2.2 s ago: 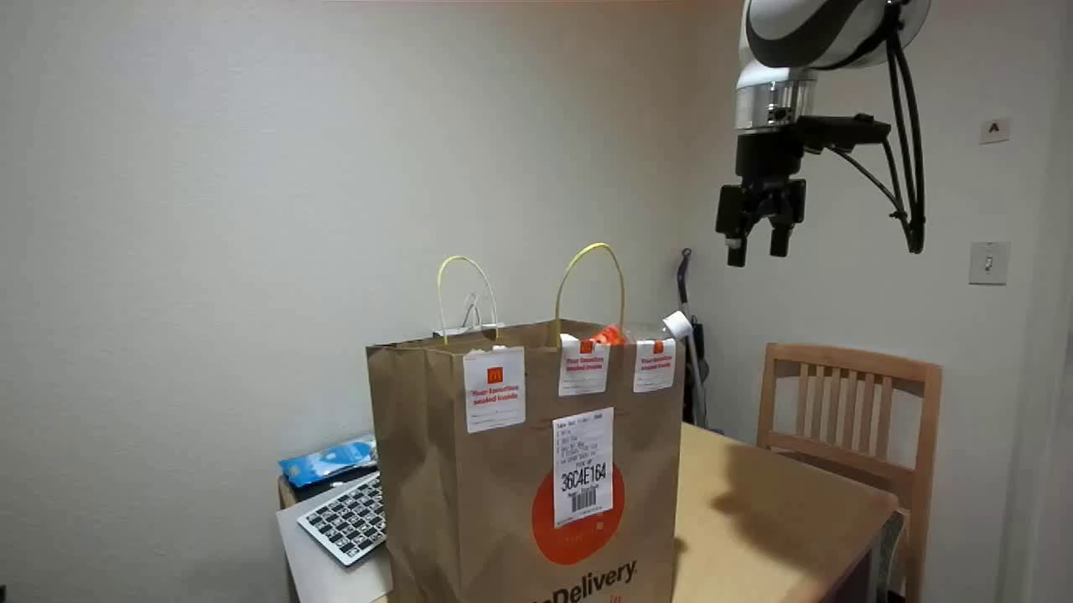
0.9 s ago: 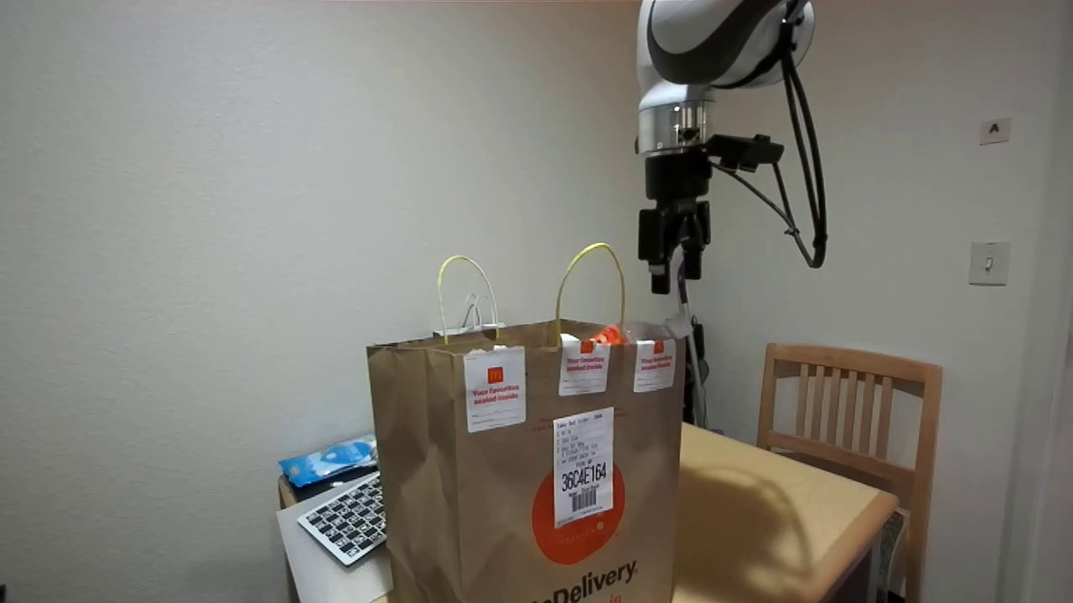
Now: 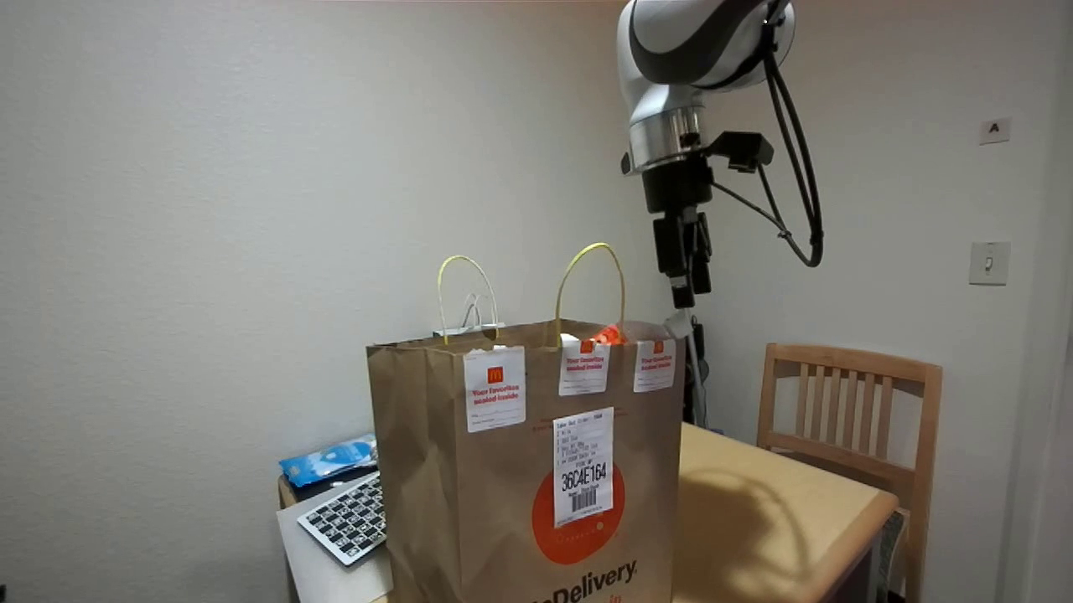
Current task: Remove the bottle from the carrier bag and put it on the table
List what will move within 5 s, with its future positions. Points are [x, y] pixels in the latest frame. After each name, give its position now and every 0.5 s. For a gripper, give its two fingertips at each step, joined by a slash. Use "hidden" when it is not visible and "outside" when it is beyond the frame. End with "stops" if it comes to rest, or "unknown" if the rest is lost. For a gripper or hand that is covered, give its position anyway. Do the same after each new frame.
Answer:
clear plastic bottle with red label: [587, 382] [587, 382] [588, 382] [590, 383] [600, 389] [597, 387] [593, 385] [594, 387] [597, 389] [586, 380] [594, 347]
gripper: [703, 294]/[686, 308] [671, 305]/[665, 315] [667, 310]/[660, 320] [661, 326]/[661, 333] [667, 331]/[667, 333] [667, 325]/[670, 332] [667, 322]/[671, 330] [670, 334]/[674, 342] [672, 343]/[674, 347] [668, 336]/[669, 339] [653, 268]/[652, 271]

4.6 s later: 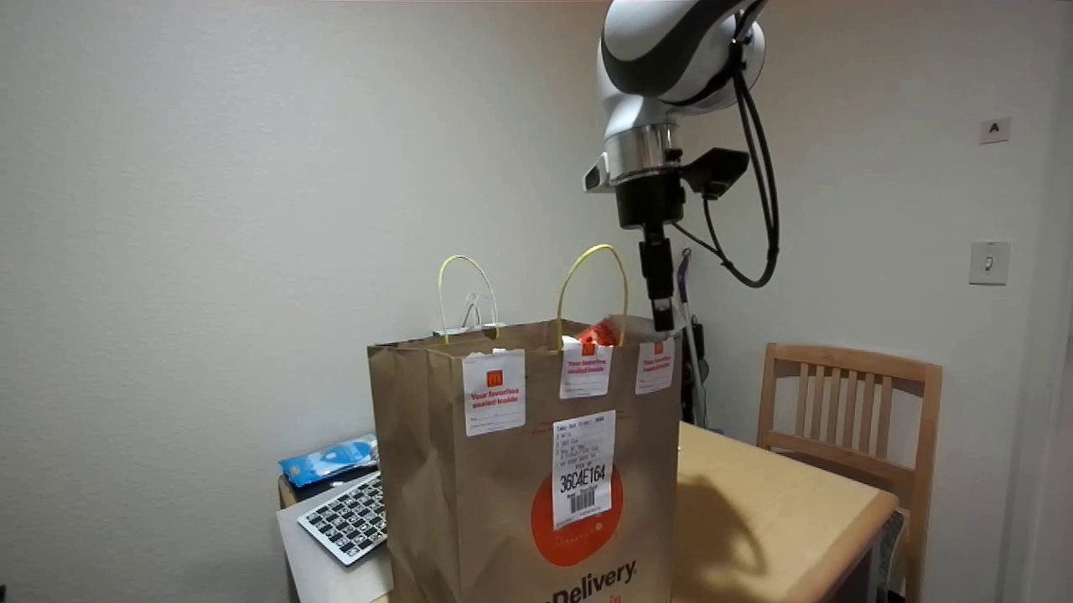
clear plastic bottle with red label: [583, 379] [597, 339] [610, 299] [625, 262] [673, 266] [721, 270] [763, 278] [766, 315] [768, 352] [763, 379] [747, 394]
gripper: [664, 327]/[665, 330] [657, 254]/[655, 257] [706, 197]/[703, 200] [708, 183]/[705, 186] [767, 111]/[766, 117] [853, 97]/[856, 101] [817, 180]/[817, 183] [799, 207]/[799, 211] [804, 261]/[808, 263] [805, 271]/[809, 274] [791, 302]/[792, 307]

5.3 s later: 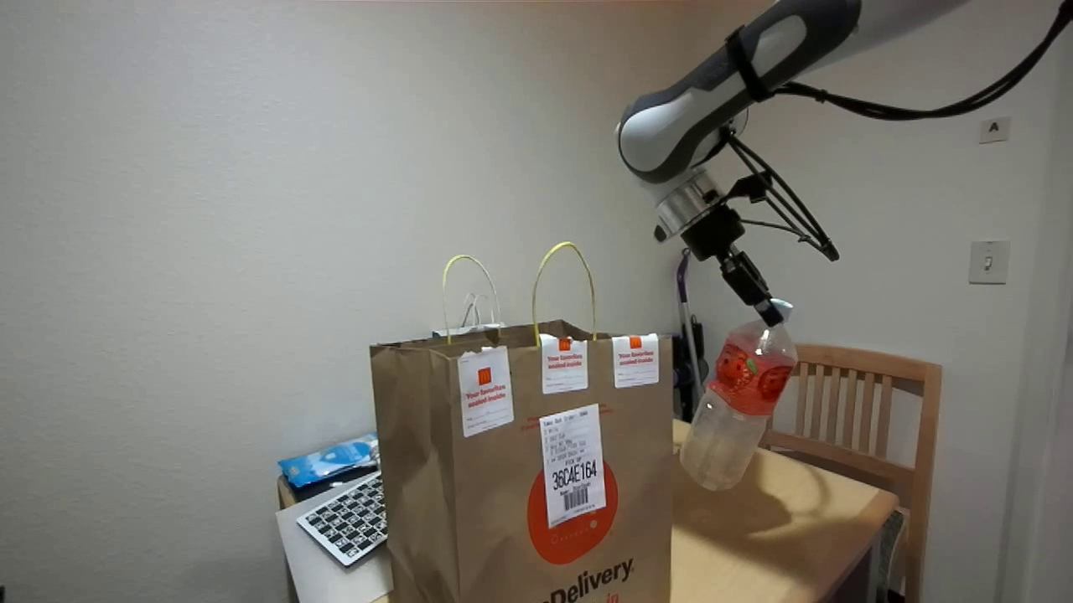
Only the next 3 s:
clear plastic bottle with red label: [739, 402] [738, 408] [745, 435] [741, 444] [736, 451] stops
gripper: [778, 316]/[777, 322] [775, 321]/[775, 327] [772, 347]/[772, 354] [756, 361]/[755, 368] [748, 364]/[747, 371] [744, 358]/[742, 369] [726, 328]/[723, 344]

